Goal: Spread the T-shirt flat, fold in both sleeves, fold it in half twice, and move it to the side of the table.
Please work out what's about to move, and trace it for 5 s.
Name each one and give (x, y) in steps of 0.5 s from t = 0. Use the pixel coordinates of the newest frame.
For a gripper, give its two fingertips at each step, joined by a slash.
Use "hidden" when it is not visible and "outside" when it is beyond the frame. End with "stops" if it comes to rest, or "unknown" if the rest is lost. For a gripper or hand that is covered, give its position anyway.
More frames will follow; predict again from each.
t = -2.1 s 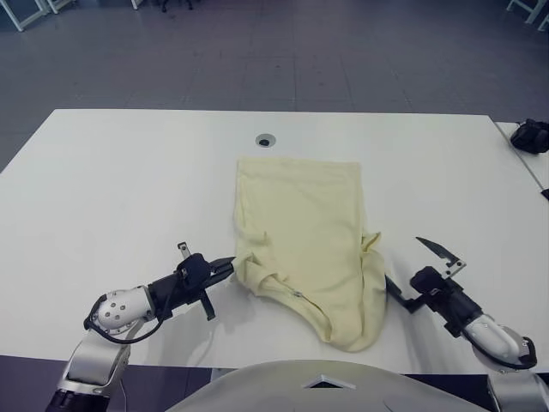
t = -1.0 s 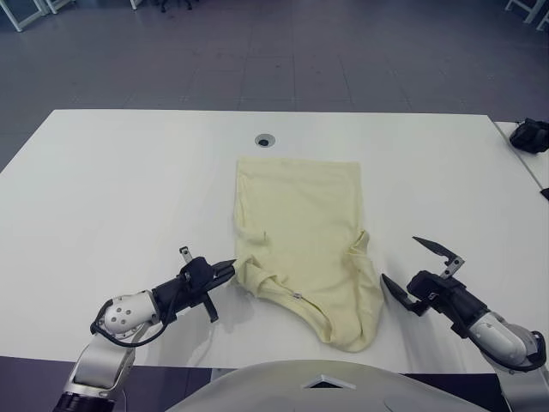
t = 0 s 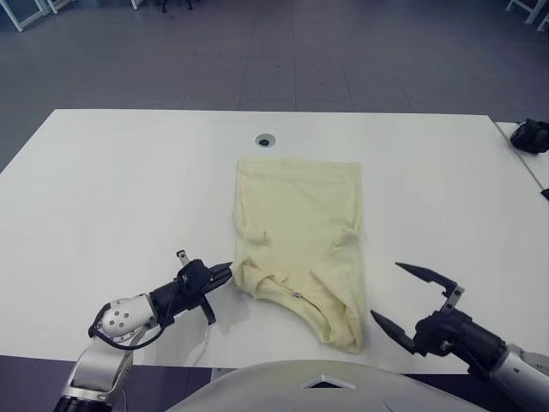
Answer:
pale yellow T-shirt: (302, 239) (302, 239) (300, 238) (300, 238) (301, 238) (301, 239) (301, 239) (301, 239) (301, 239) (301, 227) (300, 213)
left gripper: (234, 262)/(235, 269) (234, 261)/(235, 268) (233, 260)/(234, 267) (232, 260)/(234, 267) (232, 261)/(234, 268) (231, 261)/(233, 268) (231, 261)/(232, 268) (231, 264)/(232, 270) (231, 263)/(232, 270) (235, 241)/(237, 247) (245, 223)/(246, 229)
right gripper: (395, 263)/(370, 310) (366, 294)/(359, 342) (353, 290)/(345, 338) (341, 308)/(334, 346) (355, 308)/(338, 355) (360, 313)/(342, 361) (358, 319)/(344, 363) (355, 306)/(340, 347) (351, 314)/(338, 341) (365, 301)/(360, 311) (374, 263)/(372, 270)

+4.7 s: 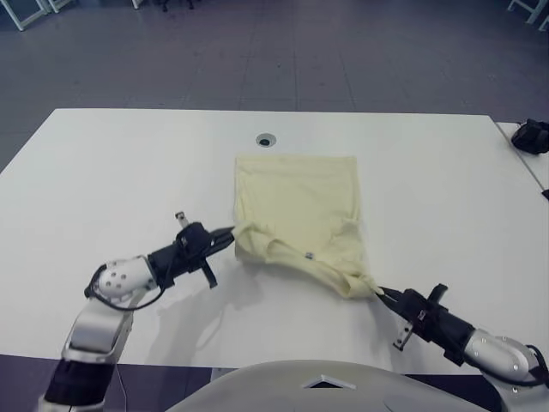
pale yellow T-shirt: (300, 220) (300, 208) (299, 214) (296, 213) (297, 206) (297, 202) (298, 202) (300, 203) (303, 205) (306, 207) (304, 210)
left gripper: (238, 227)/(239, 232) (250, 221)/(250, 227) (248, 232)/(246, 237) (243, 188)/(243, 193) (246, 169)/(246, 173) (245, 164)/(244, 168) (240, 131)/(254, 145) (257, 169)/(271, 189) (257, 170)/(272, 201) (256, 173)/(270, 213) (254, 171)/(255, 214)
right gripper: (377, 287)/(374, 292) (372, 247)/(371, 255) (372, 240)/(368, 250) (354, 187)/(352, 194) (350, 172)/(350, 177) (345, 155)/(348, 159) (323, 148)/(328, 153) (329, 156)/(328, 163) (353, 142)/(340, 152) (369, 135)/(350, 154) (348, 160)/(339, 201)

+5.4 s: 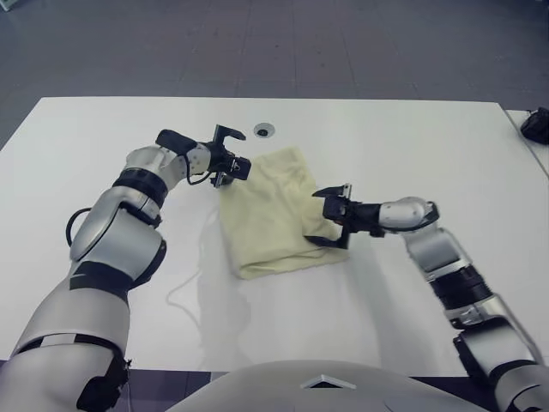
pale yellow T-shirt: (277, 217) (274, 215) (276, 215) (274, 215) (273, 216) (273, 213) (275, 214) (291, 235) (307, 256) (309, 244) (309, 237)
left gripper: (246, 138)/(235, 179) (248, 54)/(252, 112) (214, 174)/(218, 223) (211, 218)/(211, 263) (226, 226)/(225, 267) (237, 236)/(233, 257) (238, 244)/(235, 252) (242, 248)/(241, 257) (245, 252)/(247, 263) (264, 202)/(268, 213) (270, 179)/(277, 191)
right gripper: (311, 195)/(303, 237) (343, 186)/(325, 233) (352, 230)/(345, 278) (331, 227)/(330, 275) (315, 216)/(317, 264) (302, 222)/(313, 257) (302, 236)/(314, 245) (326, 255)/(337, 257) (351, 274)/(360, 270) (344, 231)/(354, 229) (346, 222)/(354, 223)

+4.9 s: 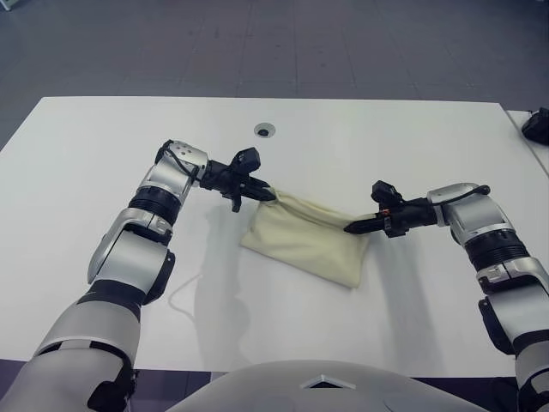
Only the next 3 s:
pale yellow T-shirt: (309, 238) (311, 236) (311, 236) (310, 227) (307, 224) (319, 207) (397, 185)
left gripper: (273, 188)/(277, 198) (259, 143)/(275, 160) (281, 168)/(290, 182) (283, 184)/(289, 192) (259, 148)/(276, 164) (184, 105)/(228, 129) (117, 99)/(176, 117)
right gripper: (343, 229)/(353, 228) (356, 196)/(362, 200) (313, 181)/(320, 186) (308, 180)/(313, 186) (319, 153)/(326, 163) (320, 178)/(327, 185) (397, 169)/(385, 173)

